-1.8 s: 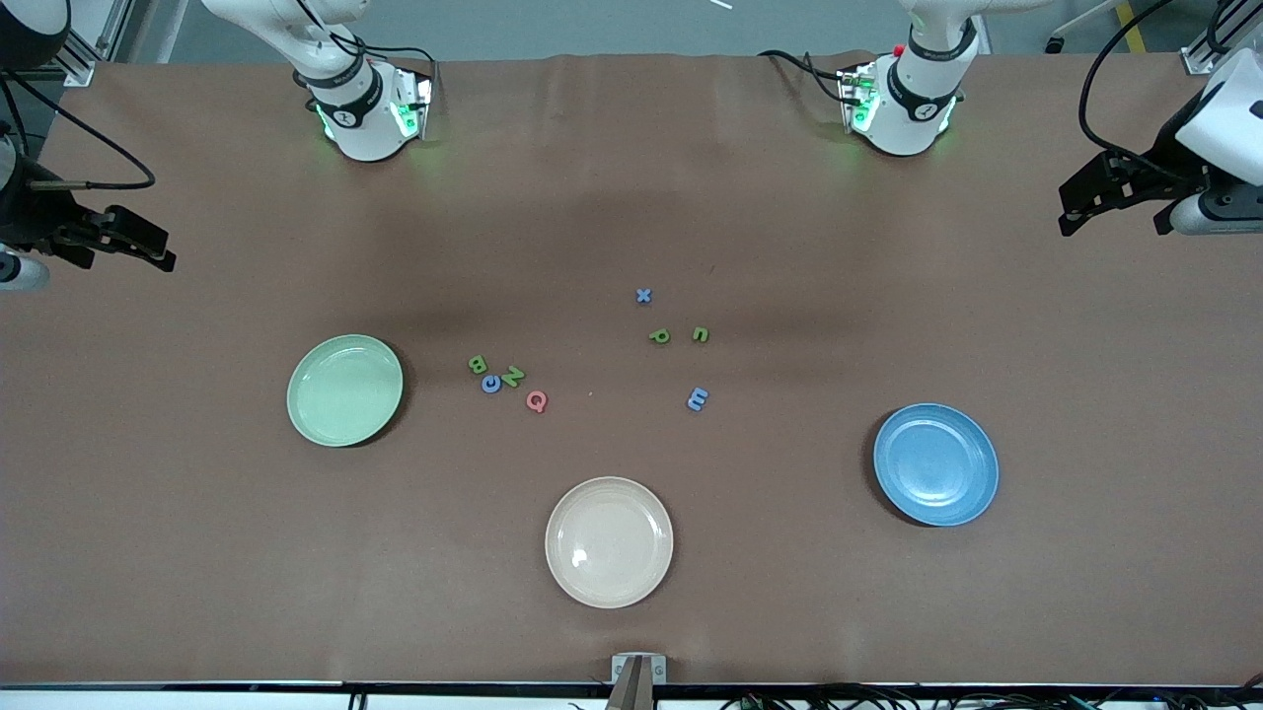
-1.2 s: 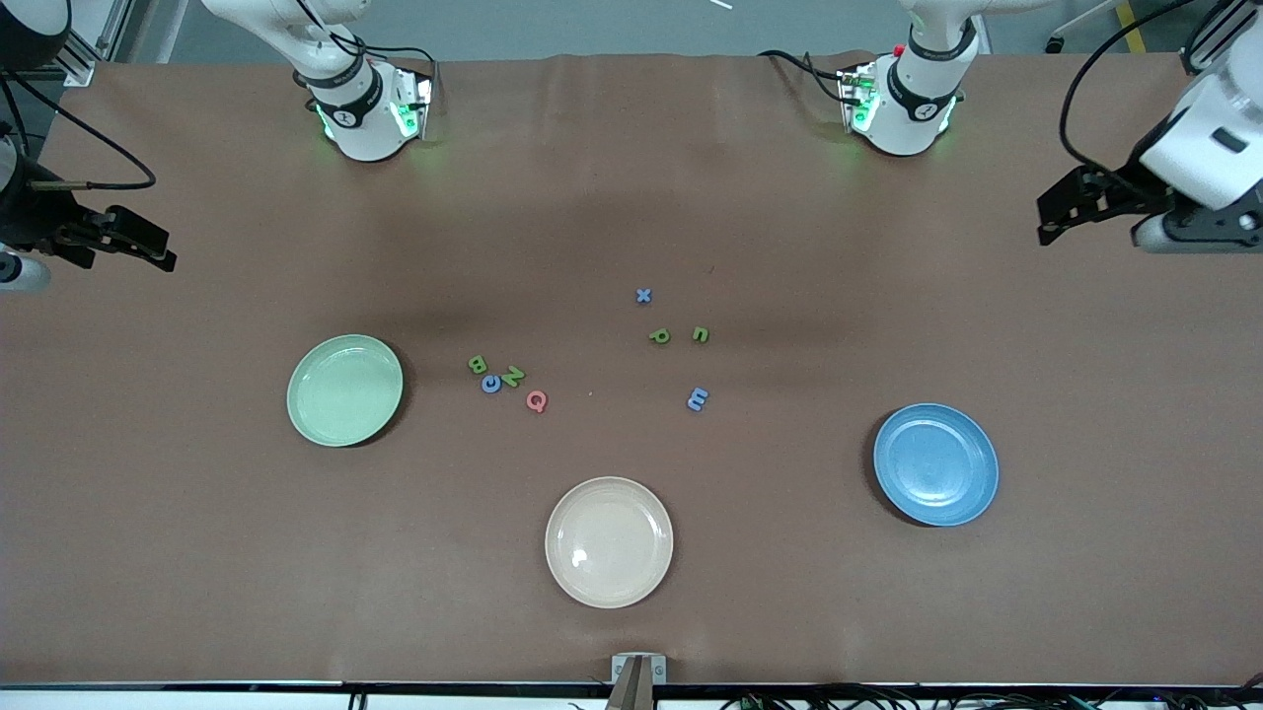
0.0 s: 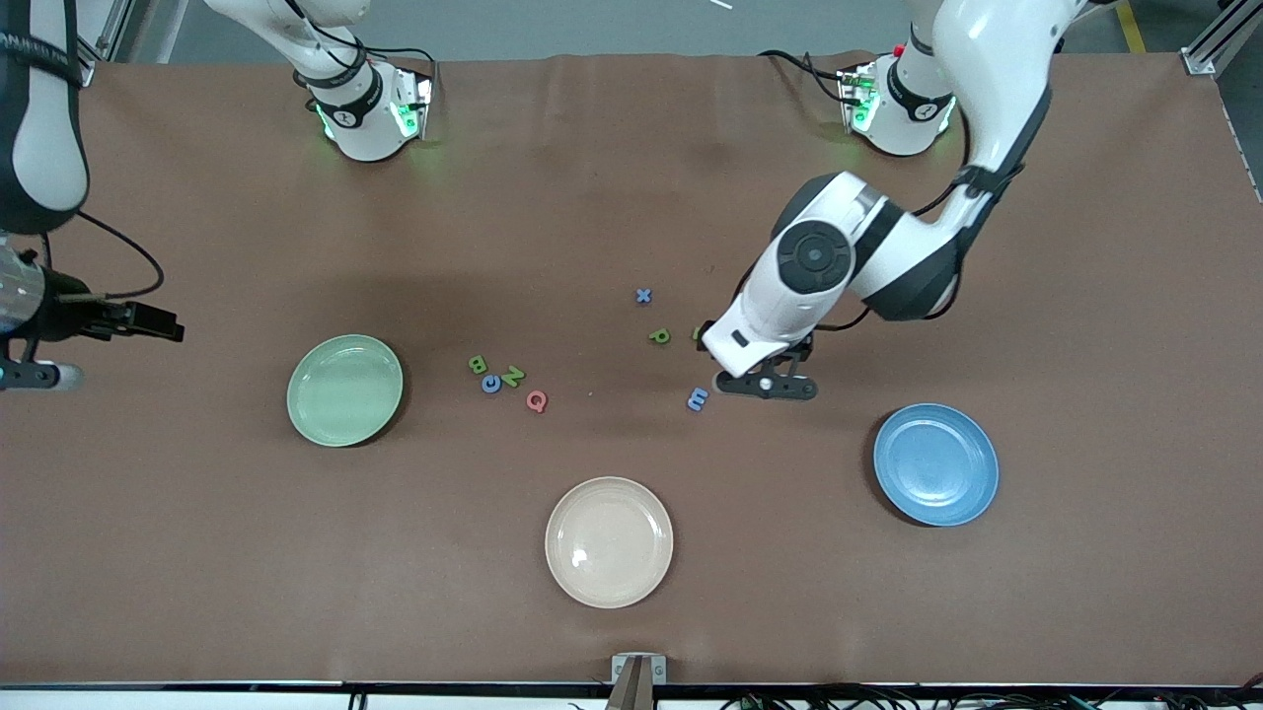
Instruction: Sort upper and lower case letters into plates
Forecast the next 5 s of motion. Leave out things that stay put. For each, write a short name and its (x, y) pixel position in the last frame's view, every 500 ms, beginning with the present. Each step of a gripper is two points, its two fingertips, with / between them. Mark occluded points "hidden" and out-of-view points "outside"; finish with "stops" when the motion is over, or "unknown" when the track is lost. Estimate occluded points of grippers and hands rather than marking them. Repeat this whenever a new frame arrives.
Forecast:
robot's left gripper: (717, 354)/(775, 359) (686, 372)/(732, 382) (687, 379)/(725, 392) (678, 386)/(712, 399) (683, 395)/(711, 405) (701, 410)/(715, 415) (816, 450)/(833, 451) (922, 458)/(939, 457) (954, 445)/(969, 443) (940, 447)/(986, 434) (850, 421)/(897, 401)
robot's right gripper: (113, 332)/(178, 333) (154, 335)/(216, 344) (197, 332)/(257, 345) (209, 332)/(266, 346) (232, 334)/(286, 349) (278, 334)/(330, 352) (332, 361)/(382, 376) (419, 367)/(468, 374) (446, 369)/(494, 366) (450, 368)/(494, 364) (457, 367)/(492, 363)

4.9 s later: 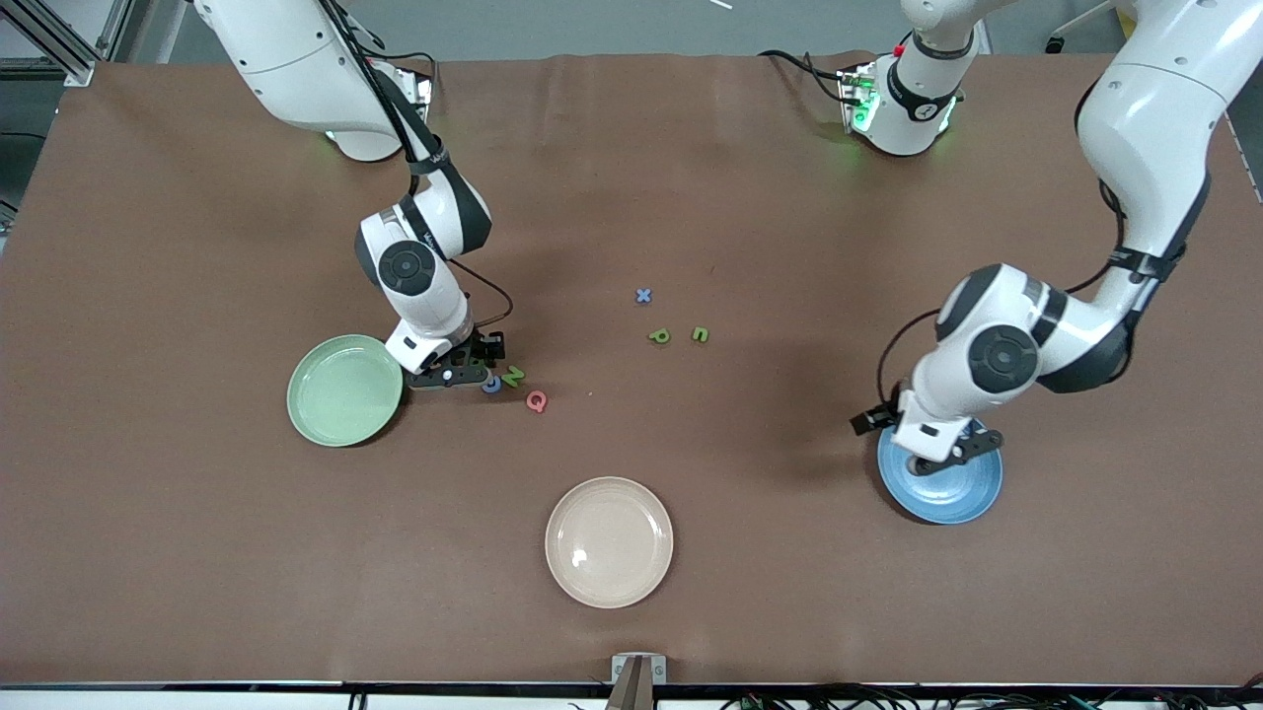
robot's left gripper: (863, 426)/(911, 406) (763, 383)/(800, 357) (707, 352)/(733, 321) (699, 350)/(716, 321) (695, 346)/(711, 319) (696, 342)/(703, 331) (727, 387)/(735, 375) (845, 448)/(855, 436) (915, 451)/(927, 441) (925, 433)/(953, 411) (846, 417)/(887, 382)
robot's right gripper: (456, 366)/(492, 363) (465, 367)/(488, 365) (452, 376)/(467, 375) (393, 381)/(409, 381) (316, 384)/(331, 383) (336, 372)/(350, 370) (329, 372)/(358, 369) (374, 379)/(424, 384) (436, 388)/(480, 401) (464, 389)/(499, 401) (472, 386)/(504, 397)

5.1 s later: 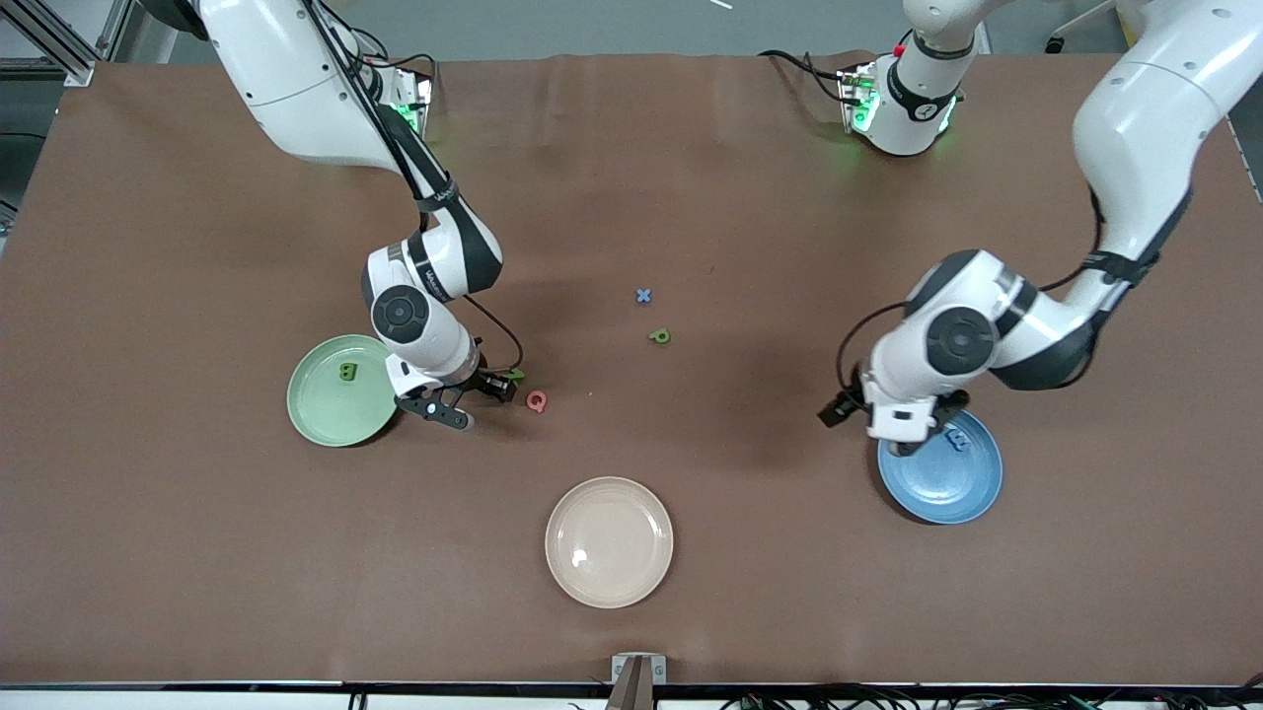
blue letter G: hidden (491, 383) (491, 383) hidden hidden hidden hidden hidden hidden hidden (375, 387)
robot's left gripper: (829, 412)/(869, 377) (712, 374)/(749, 342) (663, 355)/(693, 324) (652, 347)/(676, 322) (650, 345)/(672, 323) (657, 342)/(667, 331) (685, 380)/(695, 368) (778, 418)/(791, 406) (887, 437)/(903, 427) (933, 440)/(948, 431) (920, 442)/(948, 425)
robot's right gripper: (473, 385)/(505, 396) (488, 374)/(515, 383) (487, 374)/(513, 384) (479, 379)/(504, 388) (481, 381)/(497, 387) (425, 402)/(443, 407) (349, 402)/(368, 405) (365, 385)/(383, 388) (360, 388)/(408, 398) (447, 370)/(495, 381) (483, 360)/(528, 373)

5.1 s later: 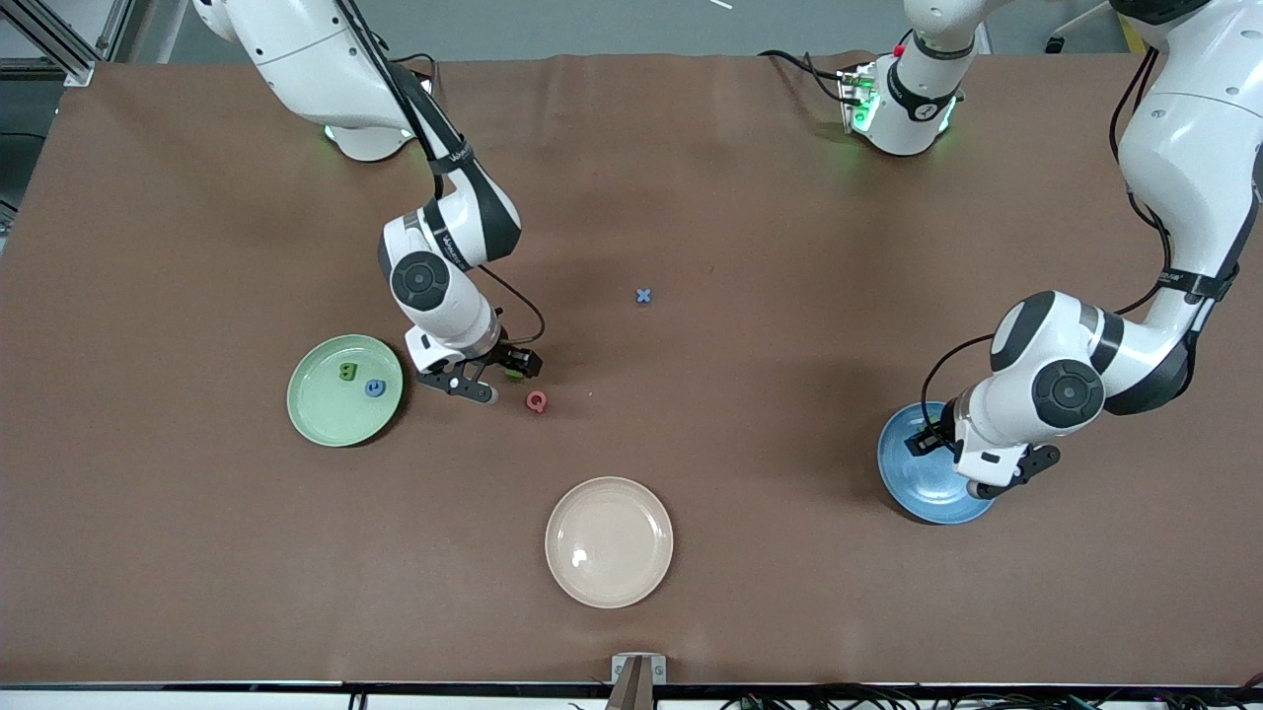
green letter N: (515, 367) (515, 367) (514, 367) (507, 369) hidden hidden (310, 387) hidden (322, 389) stops
robot's left gripper: (917, 443)/(951, 423) (844, 428)/(887, 397) (721, 378)/(760, 345) (640, 329)/(674, 297) (632, 300)/(659, 270) (632, 306)/(656, 280) (632, 304)/(653, 280) (632, 303)/(649, 283) (636, 305)/(648, 291) (632, 326)/(642, 313) (692, 403)/(702, 389)
robot's right gripper: (486, 359)/(531, 372) (490, 360)/(528, 371) (504, 363)/(526, 369) (487, 371)/(504, 376) (371, 390)/(390, 393) (298, 387)/(317, 388) (306, 384)/(324, 385) (294, 387)/(339, 389) (397, 387)/(446, 403) (494, 389)/(537, 407) (506, 393)/(546, 409)

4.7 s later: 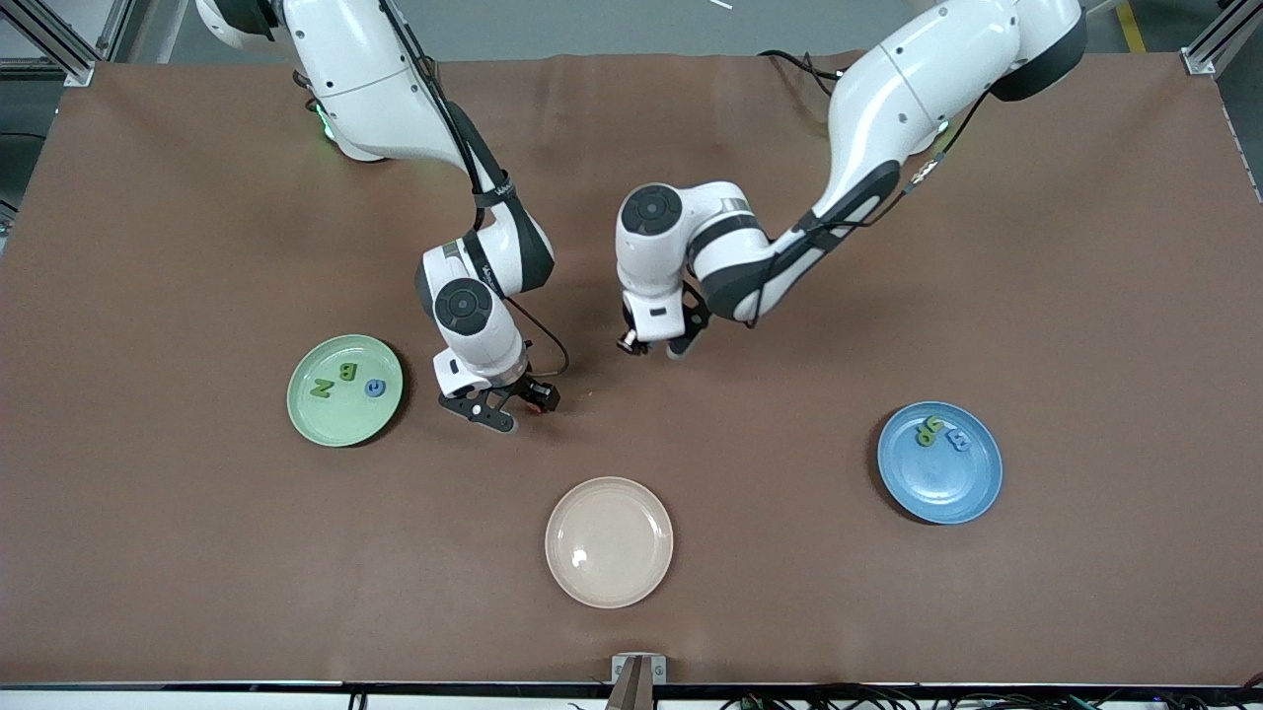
red letter Q: hidden hidden (525, 402) hidden hidden hidden hidden (345, 402) stops
robot's left gripper: (645, 353)/(655, 339) (760, 434)/(772, 419) (890, 445)/(906, 433) (928, 453)/(945, 441) (902, 460)/(948, 429) (933, 436)/(996, 414) (968, 410)/(1039, 394) (951, 400)/(1022, 388) (1015, 356)/(1095, 345) (1052, 269)/(1135, 264) (1051, 222)/(1134, 218)
robot's right gripper: (506, 391)/(546, 407) (511, 395)/(545, 408) (520, 400)/(538, 406) (441, 412)/(460, 417) (330, 408)/(349, 410) (327, 401)/(345, 403) (335, 400)/(357, 402) (301, 397)/(352, 401) (196, 381)/(261, 384) (115, 366)/(184, 370) (56, 366)/(122, 374)

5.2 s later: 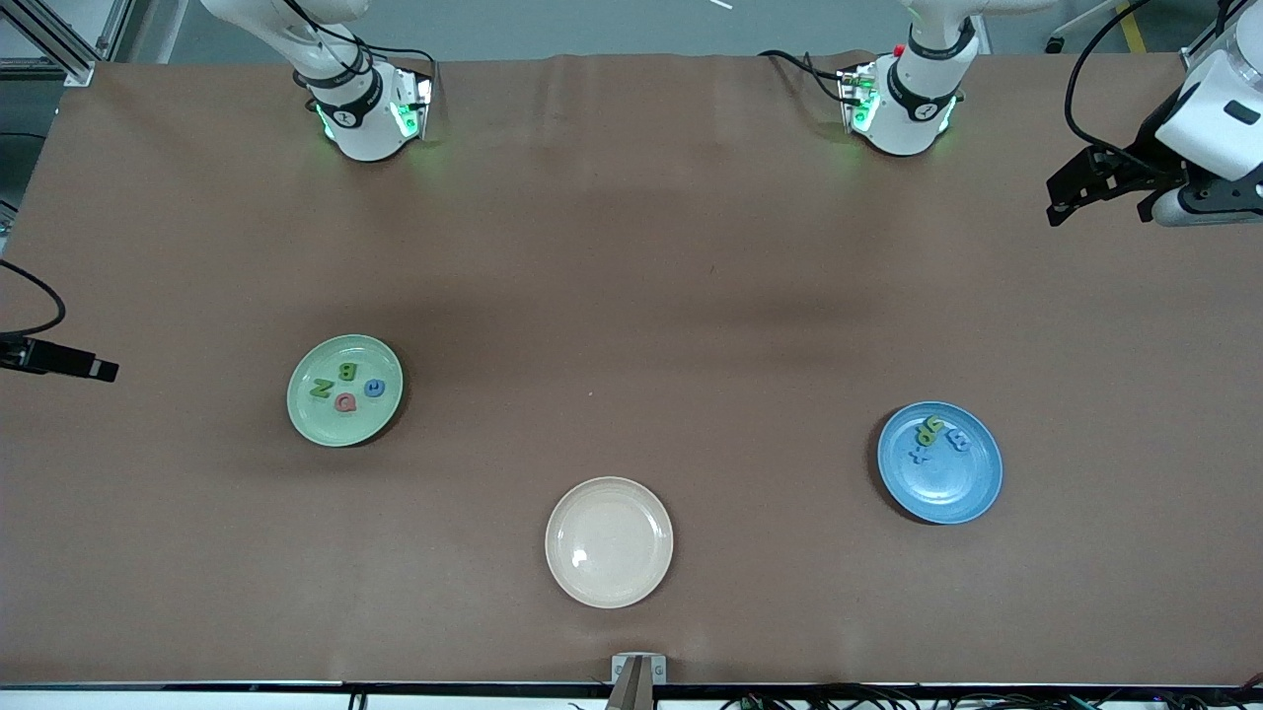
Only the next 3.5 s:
robot's right gripper: (57, 365)/(116, 373) (66, 349)/(130, 353) (67, 333)/(140, 333) (66, 312)/(138, 310) (58, 291)/(133, 289) (52, 269)/(130, 265) (64, 269)/(141, 265) (67, 251)/(145, 245)

